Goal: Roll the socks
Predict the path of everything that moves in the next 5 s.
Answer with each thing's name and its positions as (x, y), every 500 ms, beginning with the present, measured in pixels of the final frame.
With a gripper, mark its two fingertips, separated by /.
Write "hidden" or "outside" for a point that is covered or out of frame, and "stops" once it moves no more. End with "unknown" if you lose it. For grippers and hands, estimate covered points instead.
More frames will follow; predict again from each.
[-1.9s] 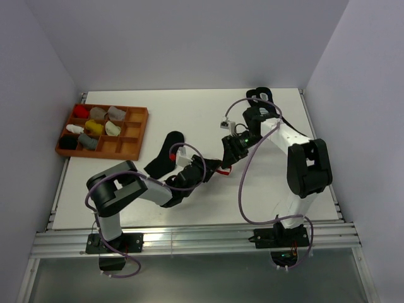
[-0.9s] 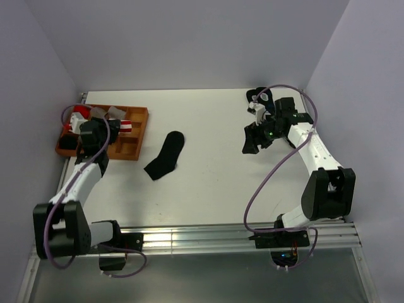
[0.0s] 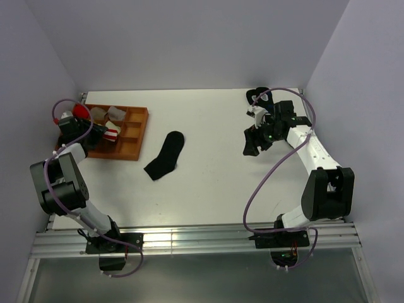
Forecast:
red and white striped sock roll: (109, 134) (110, 139) (109, 145) (109, 146) (109, 147) (108, 147) (108, 146) (108, 146) (108, 143) (109, 142) (113, 141)
robot's left gripper: (103, 133)/(106, 128) (105, 138)/(108, 134) (105, 145)/(108, 141) (105, 146)/(109, 143) (105, 147)/(109, 144) (104, 148)/(110, 143) (99, 144)/(107, 138) (102, 142)/(105, 140) (103, 140)/(105, 138) (105, 137)/(107, 136) (112, 139)/(114, 137)

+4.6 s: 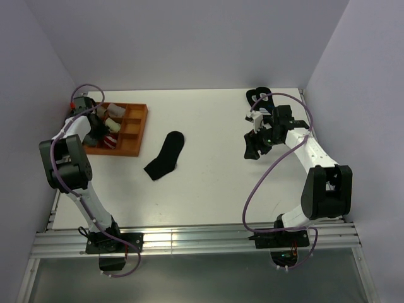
robot's left gripper: (106, 138)/(108, 136) (112, 139)/(114, 137) (111, 141)/(114, 139) (110, 141)/(115, 138) (109, 142)/(116, 137) (107, 143)/(117, 136) (109, 139)/(113, 136) (110, 140)/(111, 139) (110, 139)/(114, 136) (107, 127)/(113, 122) (109, 117)/(115, 112)
robot's right gripper: (245, 157)/(253, 150) (245, 157)/(253, 150) (245, 158)/(253, 150) (246, 159)/(253, 152) (246, 159)/(253, 153) (246, 159)/(253, 153) (246, 159)/(253, 153) (246, 161)/(253, 155) (247, 161)/(254, 155) (237, 157)/(245, 150) (196, 154)/(203, 145)

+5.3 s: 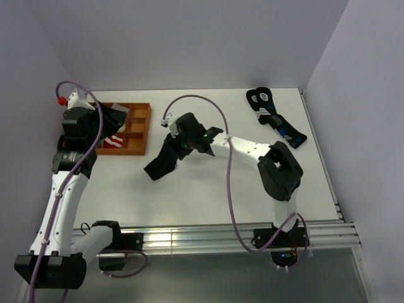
plain black sock: (166, 156) (166, 156) (166, 156) (166, 156) (165, 156) (171, 161) (194, 174) (198, 182) stops
robot's left gripper: (119, 118)/(125, 113) (121, 120)/(127, 115) (114, 118)/(120, 113) (114, 118)/(120, 113) (114, 118)/(121, 114) (120, 130)/(126, 125) (143, 154)/(146, 152) (177, 177)/(178, 177) (193, 186)/(194, 187) (201, 191)/(203, 193) (200, 192)/(204, 196)
robot's right gripper: (174, 154)/(181, 146) (149, 167)/(156, 158) (148, 175)/(155, 167) (148, 176)/(154, 169) (148, 176)/(152, 171) (163, 183)/(164, 181) (196, 193)/(196, 191) (203, 203)/(204, 202) stops

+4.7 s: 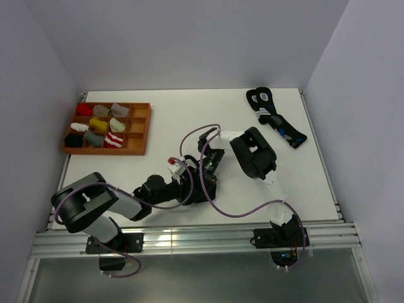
plain black sock: (200, 180) (201, 181) (201, 182) (201, 182) (202, 182) (203, 183) (203, 182) (202, 182) (203, 183) (206, 184) (209, 186)
robot's left gripper: (201, 192)/(204, 195) (199, 191)/(204, 195) (199, 193)/(203, 197) (199, 196)/(203, 200) (201, 196)/(205, 200) (205, 198)/(205, 198) (203, 193)/(203, 193) (198, 195)/(198, 195) (202, 191)/(202, 191) (206, 195)/(206, 195) (209, 195)/(209, 195)
robot's right gripper: (205, 200)/(205, 199) (206, 202)/(207, 202) (207, 202)/(207, 202) (207, 202)/(207, 202) (207, 202)/(207, 201) (208, 202)/(208, 201) (208, 196)/(211, 193) (213, 186)/(217, 182) (217, 179)/(220, 175) (225, 169)/(228, 163) (223, 195)/(223, 186)

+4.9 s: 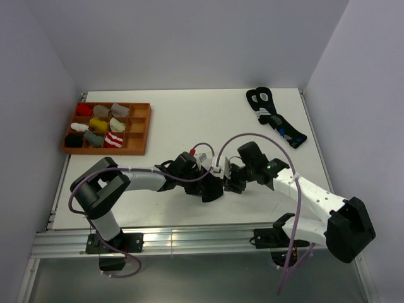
robot's left gripper: (208, 195)/(208, 195) (211, 196)/(211, 196) (212, 196)/(212, 196) (212, 196)/(212, 196) (212, 196)/(212, 196) (212, 194)/(212, 194) (212, 195)/(212, 195) (209, 196)/(210, 196) (196, 192)/(197, 192) (199, 192)/(203, 193) (207, 192)/(213, 196)
robot's right gripper: (224, 189)/(225, 181) (219, 201)/(218, 192) (217, 200)/(215, 191) (217, 206)/(215, 198) (215, 201)/(213, 194) (217, 196)/(216, 188) (217, 196)/(217, 193) (216, 197)/(216, 196) (219, 201)/(219, 199) (218, 196)/(218, 196) (220, 197)/(220, 197)

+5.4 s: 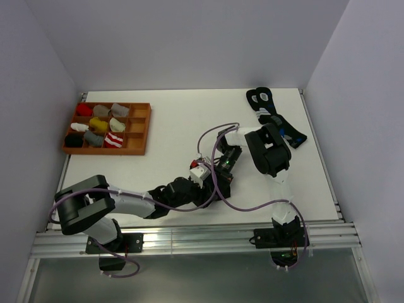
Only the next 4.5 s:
plain black sock: (213, 182) (213, 182) (213, 182) (216, 183) (219, 183) (217, 184) (213, 184) (210, 188) (209, 192) (208, 192)
robot's left gripper: (212, 191)/(217, 196) (214, 193)/(219, 198) (215, 194)/(218, 196) (220, 196)/(220, 196) (223, 194)/(223, 194) (217, 193)/(217, 193) (212, 192)/(212, 192) (207, 197)/(207, 197) (205, 204)/(205, 204) (204, 204)/(204, 204)
robot's right gripper: (220, 197)/(220, 197) (219, 197)/(220, 196) (220, 197)/(220, 197) (223, 198)/(223, 197) (223, 193)/(226, 189) (223, 182)/(228, 176) (234, 179)/(240, 173) (234, 181)/(237, 173) (221, 201)/(220, 193) (216, 210)/(213, 202)

